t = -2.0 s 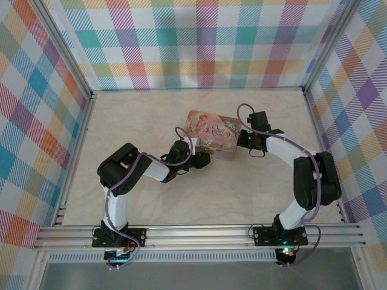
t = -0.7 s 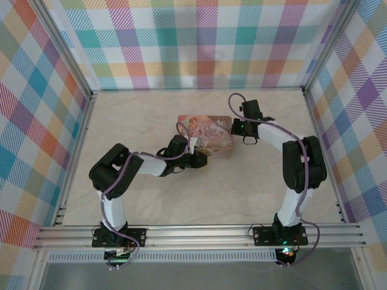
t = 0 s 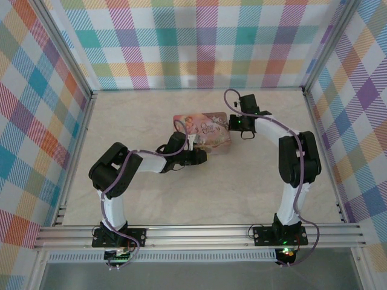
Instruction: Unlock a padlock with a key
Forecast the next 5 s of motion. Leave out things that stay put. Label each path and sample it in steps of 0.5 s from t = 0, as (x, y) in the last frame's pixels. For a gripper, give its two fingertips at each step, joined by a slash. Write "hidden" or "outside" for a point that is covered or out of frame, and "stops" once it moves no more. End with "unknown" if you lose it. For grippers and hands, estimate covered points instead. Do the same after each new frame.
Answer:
pink tin box: (203, 135) (204, 134) (205, 133) (207, 132) (208, 132) (208, 131) (208, 130) (208, 129) (208, 128) (208, 127) (207, 125)
small silver key: hidden hidden hidden (235, 137) (235, 141) (234, 149) (229, 150) (223, 151) (218, 150) (216, 148) (215, 145)
robot's left gripper: (207, 155)/(208, 155) (208, 155)/(209, 154) (211, 150)/(212, 150) (211, 149)/(212, 149) (212, 149)/(213, 148) (212, 146)/(213, 146) (213, 144)/(213, 144) (213, 144)/(214, 143) (213, 142)/(214, 141) stops
robot's right gripper: (233, 123)/(233, 123) (243, 125)/(244, 125) (243, 134)/(244, 135) (240, 138)/(240, 139) (240, 138)/(240, 138) (238, 148)/(238, 148) (232, 149)/(232, 150) (226, 152)/(226, 152) (221, 150)/(222, 150) (219, 148)/(219, 148) (218, 146)/(218, 146)

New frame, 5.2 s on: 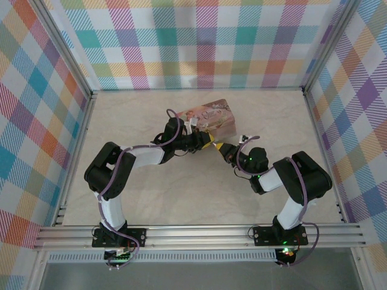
pink tin box: (206, 124) (205, 121) (203, 120) (202, 118) (201, 116) (200, 115) (199, 115) (199, 117) (203, 123) (206, 130) (207, 135)
small blue padlock: (211, 141) (210, 138) (209, 134) (208, 132) (207, 131) (206, 130) (206, 131) (206, 135) (208, 144) (209, 152) (206, 155)
small silver key: (215, 144) (214, 141) (213, 137) (212, 135) (210, 133) (209, 132) (208, 132) (208, 136) (211, 146) (212, 155) (209, 157)
robot's left gripper: (213, 138)/(214, 137) (212, 134)/(212, 134) (210, 130)/(211, 130) (210, 129)/(211, 129) (209, 127)/(210, 126) (207, 124)/(208, 124) (207, 127)/(208, 126) (207, 129)/(208, 129) (211, 141)/(212, 141) (209, 150)/(210, 149) (207, 154)/(208, 153)
robot's right gripper: (218, 144)/(218, 144) (217, 140)/(217, 140) (215, 137)/(215, 137) (216, 134)/(216, 134) (214, 132)/(214, 133) (212, 129)/(212, 129) (210, 130)/(210, 130) (209, 132)/(209, 132) (213, 143)/(214, 145) (219, 153)/(220, 155) (221, 155)/(224, 156)

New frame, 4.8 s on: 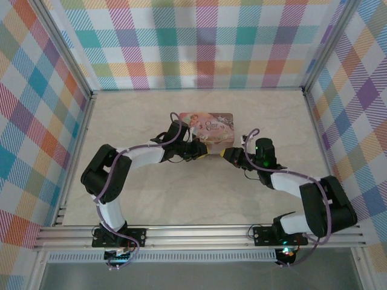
small blue padlock: (206, 153) (206, 155) (207, 155) (207, 155) hidden hidden hidden hidden (203, 161) (205, 157) (206, 156)
small silver key: (210, 156) (209, 159) (209, 159) hidden hidden hidden hidden hidden (206, 167) (209, 164) (210, 163)
robot's left gripper: (207, 151)/(208, 151) (207, 154)/(208, 153) (207, 153)/(208, 153) (208, 152)/(209, 152) (208, 152)/(209, 152) (208, 153)/(210, 152) (208, 153)/(209, 153) (203, 158)/(207, 157) (198, 156)/(204, 155) (181, 146)/(192, 144) (170, 139)/(182, 136)
robot's right gripper: (222, 152)/(224, 153) (220, 161)/(225, 161) (212, 163)/(219, 160) (208, 161)/(215, 157) (206, 159)/(213, 155) (206, 159)/(212, 155) (208, 158)/(209, 158) (209, 162)/(213, 160) (213, 160)/(217, 159) (217, 151)/(222, 150) (215, 156)/(221, 154)

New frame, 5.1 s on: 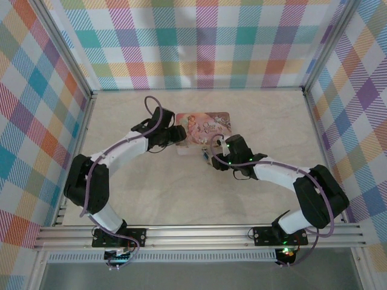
pink tin box: (204, 134) (204, 134) (204, 133) (204, 132) (204, 132) (204, 132) (202, 131) (201, 130) (200, 129) stops
robot's left gripper: (169, 136)/(181, 133) (171, 129)/(182, 126) (171, 130)/(181, 127) (171, 130)/(181, 127) (169, 130)/(180, 127) (170, 131)/(180, 128) (171, 129)/(181, 126) stops
robot's right gripper: (215, 158)/(221, 156) (209, 164)/(215, 162) (205, 160)/(211, 158) (207, 159)/(207, 159) (210, 160)/(210, 160) (209, 159)/(210, 158) (207, 157)/(207, 156) (204, 154)/(204, 153) (204, 154)/(204, 154) (202, 154)/(202, 154) (200, 150)/(200, 149)

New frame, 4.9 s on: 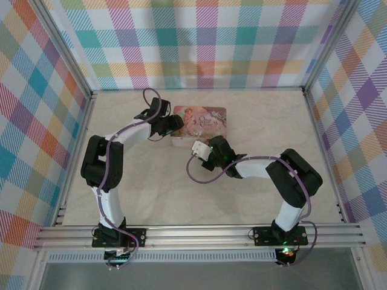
pink tin box: (199, 127) (200, 125) (200, 124) (201, 123) (201, 123) (201, 122) (203, 127) (206, 132) (206, 135) stops
robot's right gripper: (200, 152)/(201, 152) (200, 142)/(200, 142) (202, 149)/(210, 142) (201, 149)/(210, 144) (203, 149)/(211, 146) (204, 148)/(209, 146) (207, 148)/(208, 147) (205, 159)/(205, 158) (205, 160)/(206, 160) (204, 159)/(204, 159) (198, 154)/(198, 154)

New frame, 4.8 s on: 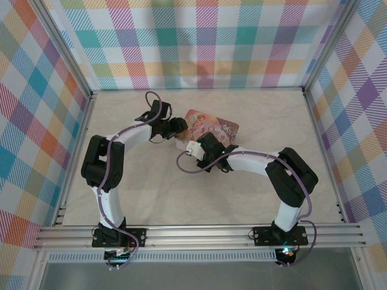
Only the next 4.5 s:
robot's left gripper: (177, 130)/(185, 126) (176, 130)/(185, 126) (170, 132)/(179, 127) (160, 140)/(170, 136) (156, 149)/(166, 145) (155, 150)/(166, 145) (149, 151)/(167, 143) (132, 135)/(153, 129) (108, 142)/(130, 137) (113, 148)/(134, 144)
robot's right gripper: (200, 157)/(200, 156) (198, 154)/(198, 154) (200, 154)/(200, 154) (194, 166)/(194, 165) (195, 188)/(195, 188) (195, 191)/(197, 184) (199, 167)/(213, 151) (234, 131)/(256, 129) (265, 137)/(286, 142) (265, 135)/(286, 138)

